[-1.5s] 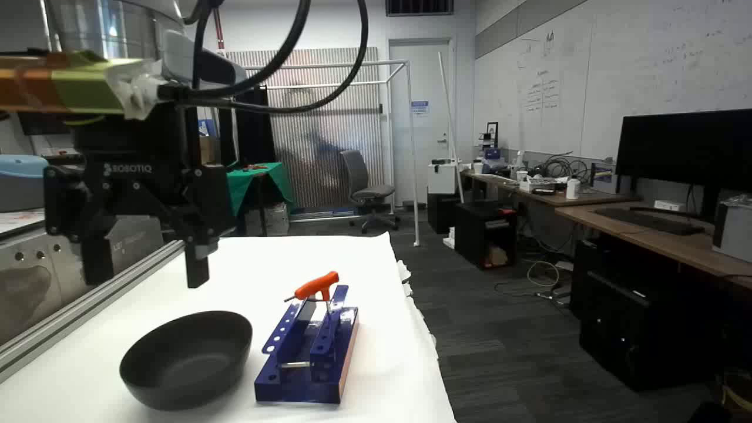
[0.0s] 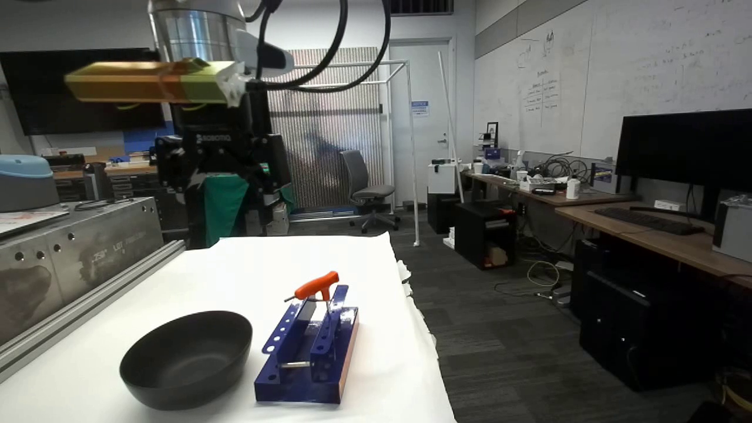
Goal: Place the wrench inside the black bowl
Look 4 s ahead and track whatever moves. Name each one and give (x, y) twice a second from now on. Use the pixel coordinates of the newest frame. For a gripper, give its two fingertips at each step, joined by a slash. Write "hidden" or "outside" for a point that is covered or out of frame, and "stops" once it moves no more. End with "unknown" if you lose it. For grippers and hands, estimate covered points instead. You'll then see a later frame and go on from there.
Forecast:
orange T-handle wrench: (320, 304) (320, 304) (320, 304) (320, 305) (316, 303) (274, 250) (221, 221) (215, 284) (194, 329)
blue tool stand: (308, 350) (308, 350) (308, 350) (308, 350) (303, 349) (284, 351) stops
gripper: (265, 225)/(200, 223) (328, 239)/(276, 237) (353, 275)/(305, 270) (336, 299)/(311, 294) (326, 296)/(315, 294) (291, 242)/(279, 241) (232, 208)/(222, 204) (231, 281)/(224, 273) (208, 330)/(201, 321)

